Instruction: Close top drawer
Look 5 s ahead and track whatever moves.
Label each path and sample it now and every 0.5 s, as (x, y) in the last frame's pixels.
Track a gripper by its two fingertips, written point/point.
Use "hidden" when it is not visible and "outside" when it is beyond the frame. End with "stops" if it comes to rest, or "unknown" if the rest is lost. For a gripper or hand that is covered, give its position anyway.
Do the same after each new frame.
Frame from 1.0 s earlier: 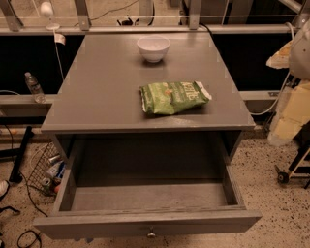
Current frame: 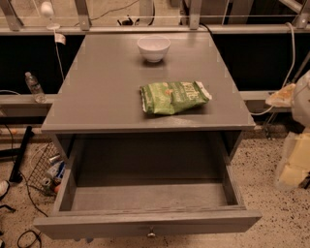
gray wooden drawer: (149, 188) (149, 188) (149, 188) (149, 188) (149, 188) (149, 188) (149, 188) (149, 186) (149, 179) stops
robot gripper: (266, 101)/(279, 186) (259, 139)/(275, 225) (251, 175)/(269, 246) (244, 198)/(257, 246) (239, 213)/(250, 246) (234, 227)/(243, 246) (228, 232)/(232, 246) (222, 226)/(221, 245) (217, 216)/(211, 237) (216, 215)/(210, 235) (210, 201)/(203, 221)

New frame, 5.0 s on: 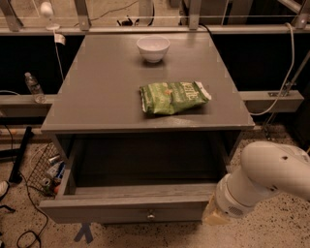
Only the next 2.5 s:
gray wooden drawer: (149, 177) (149, 167) (149, 159) (149, 155) (149, 152) (149, 151)
robot gripper: (210, 201)/(203, 221) (205, 193)/(198, 212) (197, 180)/(189, 198) (188, 168)/(181, 183) (186, 161)/(179, 176) (185, 156)/(178, 170)

